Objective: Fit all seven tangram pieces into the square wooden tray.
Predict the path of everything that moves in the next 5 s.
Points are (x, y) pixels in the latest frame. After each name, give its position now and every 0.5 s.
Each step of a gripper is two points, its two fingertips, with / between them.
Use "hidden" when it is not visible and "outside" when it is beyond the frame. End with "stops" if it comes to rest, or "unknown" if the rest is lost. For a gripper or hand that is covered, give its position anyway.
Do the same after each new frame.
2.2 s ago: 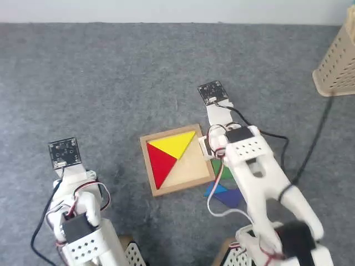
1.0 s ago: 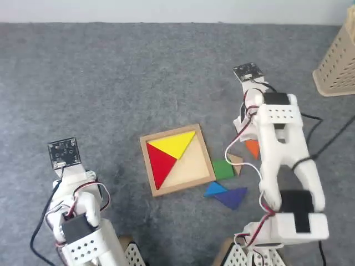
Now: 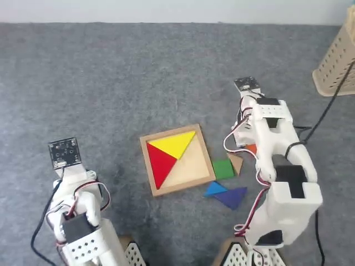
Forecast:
orange parallelogram: (254, 144) (252, 142) (227, 153) (202, 163) (177, 174) stops
right gripper: (243, 145)/(261, 137) (245, 145)/(260, 139) (223, 158)/(233, 148) (202, 170)/(207, 157) (181, 182)/(180, 167) (179, 185)/(177, 169) (180, 183)/(180, 167) (184, 176)/(191, 163) (186, 172)/(194, 163) (192, 170)/(201, 162) (204, 169)/(214, 161)

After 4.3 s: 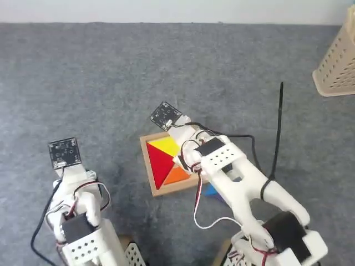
orange parallelogram: (179, 175) (178, 176) (176, 177) (175, 178) stops
right gripper: (187, 170)/(196, 162) (199, 169)/(209, 161) (211, 168)/(222, 160) (223, 167)/(235, 158) (229, 167)/(242, 158) (230, 168)/(243, 158) (230, 168)/(243, 158) (231, 169)/(244, 159) (234, 169)/(246, 161) (231, 175)/(244, 167) (231, 175)/(243, 168)

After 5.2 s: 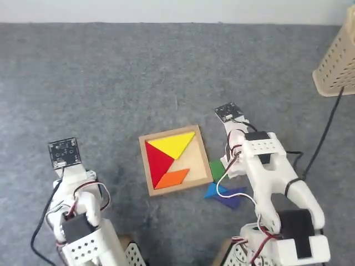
right gripper: (231, 175)/(242, 168) (199, 175)/(206, 164) (179, 177)/(181, 164) (177, 178)/(178, 166) (177, 174)/(179, 161) (182, 165)/(187, 154) (184, 165)/(190, 155) (174, 170)/(179, 161) (172, 176)/(178, 167) (171, 182)/(176, 174) (171, 187)/(175, 178)

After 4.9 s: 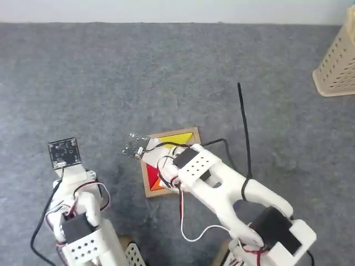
right gripper: (170, 187)/(175, 179) (173, 184)/(178, 176) (176, 180)/(182, 173) (181, 177)/(188, 169) (192, 172)/(199, 166) (197, 171)/(204, 165) stops

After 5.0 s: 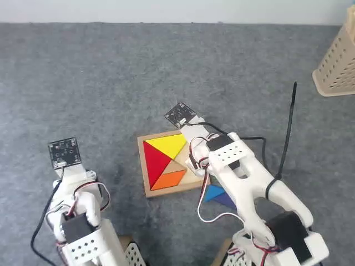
right gripper: (197, 171)/(204, 165) (197, 171)/(204, 165) (197, 171)/(204, 165) (209, 170)/(217, 164) (219, 176)/(229, 168) (218, 178)/(230, 168) (212, 177)/(227, 166) (210, 176)/(226, 165) (210, 174)/(228, 164) stops

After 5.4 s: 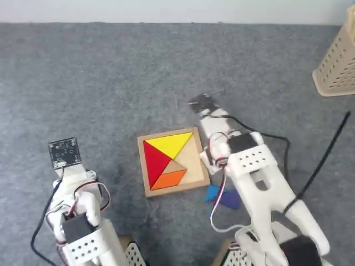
green square: hidden hidden hidden hidden (187, 157) (185, 157) hidden (185, 157) (185, 157) (184, 154) (183, 151)
small light blue triangle: (214, 192) (214, 192) (214, 192) (214, 192) (214, 192) (214, 192) (214, 192) (214, 192) (214, 191) (214, 186) (214, 181)
right gripper: (211, 170)/(229, 160) (186, 166)/(200, 151) (181, 166)/(192, 149) (181, 165)/(193, 148) (181, 163)/(194, 147) (183, 163)/(194, 148) (187, 167)/(198, 153) (217, 183)/(227, 170) (228, 206)/(236, 192) (228, 201)/(235, 186) (227, 195)/(234, 180)

